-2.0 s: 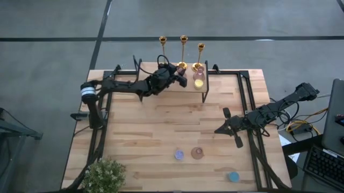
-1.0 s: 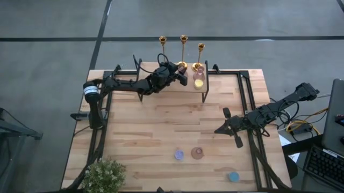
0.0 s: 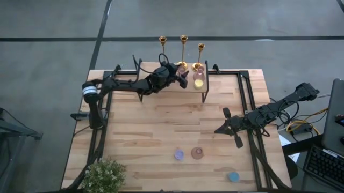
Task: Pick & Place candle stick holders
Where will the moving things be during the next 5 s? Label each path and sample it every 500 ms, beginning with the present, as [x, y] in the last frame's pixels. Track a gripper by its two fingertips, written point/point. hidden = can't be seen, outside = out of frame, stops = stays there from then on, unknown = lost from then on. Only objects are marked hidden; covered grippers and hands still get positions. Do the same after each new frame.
pink glass vase: [197, 153] [197, 153] [197, 153] [197, 153] [197, 153] [197, 153] [197, 153] [196, 151] [187, 137] [173, 106] [168, 83]
robot's left gripper: [181, 63]/[188, 68] [179, 63]/[186, 70] [193, 101]/[195, 112] [195, 132]/[194, 143] [197, 146]/[196, 157] [204, 150]/[203, 160] [204, 149]/[203, 158] [203, 151]/[203, 156] [195, 138]/[196, 143] [171, 96]/[174, 99] [165, 73]/[169, 75]

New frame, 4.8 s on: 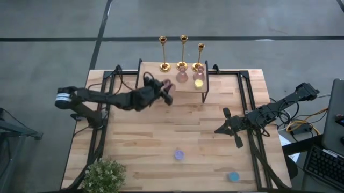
pink glass vase: [169, 87] [167, 78] [166, 75] [167, 74] [167, 74] [167, 74] [168, 76] [170, 79] [170, 79] [170, 78] [169, 76]
robot's left gripper: [168, 80]/[171, 83] [164, 69]/[168, 71] [165, 67]/[169, 69] [166, 66]/[170, 68] [166, 66]/[170, 68] [164, 64]/[171, 68] [164, 75]/[170, 81] [163, 95]/[164, 95] [173, 87]/[173, 87] [173, 80]/[173, 80] [169, 75]/[169, 76]

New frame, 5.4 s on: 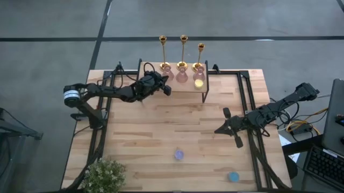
robot's left gripper: [168, 74]/[168, 74] [171, 85]/[171, 86] [156, 106]/[156, 106] [145, 111]/[145, 111] [142, 111]/[142, 111] [137, 110]/[137, 110] stops
robot's right gripper: [214, 132]/[214, 132] [214, 132]/[214, 132] [214, 132]/[214, 132] [214, 132]/[214, 132] [214, 132]/[214, 132] [215, 132]/[215, 132] [214, 145]/[214, 145] [221, 166]/[221, 165] [231, 179]/[231, 179] [238, 186]/[238, 182] [238, 184]/[237, 181]

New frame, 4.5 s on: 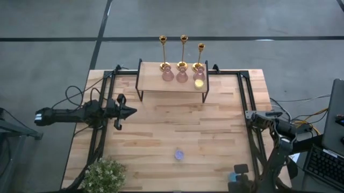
blue candle: [233, 176] [233, 176] [233, 176] [233, 176] [234, 176] [232, 172] [227, 166] hidden hidden hidden hidden
robot's right gripper: [238, 186]/[238, 182] [238, 184]/[237, 181] [237, 183]/[236, 181] [236, 182]/[236, 180] [236, 182]/[236, 181] [235, 179]/[235, 179] [222, 164]/[222, 164] [201, 135]/[201, 135] [188, 99]/[188, 99] [188, 89]/[188, 89] [188, 88]/[188, 88]

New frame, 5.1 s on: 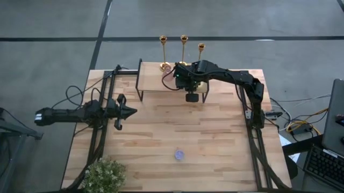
robot's right gripper: [188, 88]/[188, 88] [186, 87]/[186, 87] [185, 88]/[185, 87] [185, 88]/[185, 87] [185, 88]/[185, 86] [181, 98]/[181, 95] [180, 131]/[179, 128] [181, 156]/[180, 154] [183, 159]/[182, 157] stops

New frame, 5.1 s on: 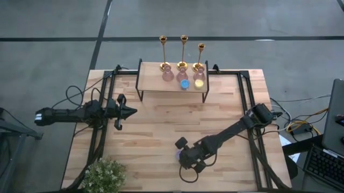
purple candle: [180, 155] [177, 151] [174, 147] [172, 144] hidden hidden hidden hidden hidden hidden [171, 84]
robot's right gripper: [183, 158]/[182, 157] [183, 157]/[183, 156] [182, 156]/[182, 156] [169, 136]/[169, 136] [164, 93]/[164, 93] [172, 85]/[172, 85] [170, 86]/[170, 86] [171, 87]/[171, 87] [169, 86]/[170, 84] [169, 91]/[169, 91] [172, 114]/[172, 114]

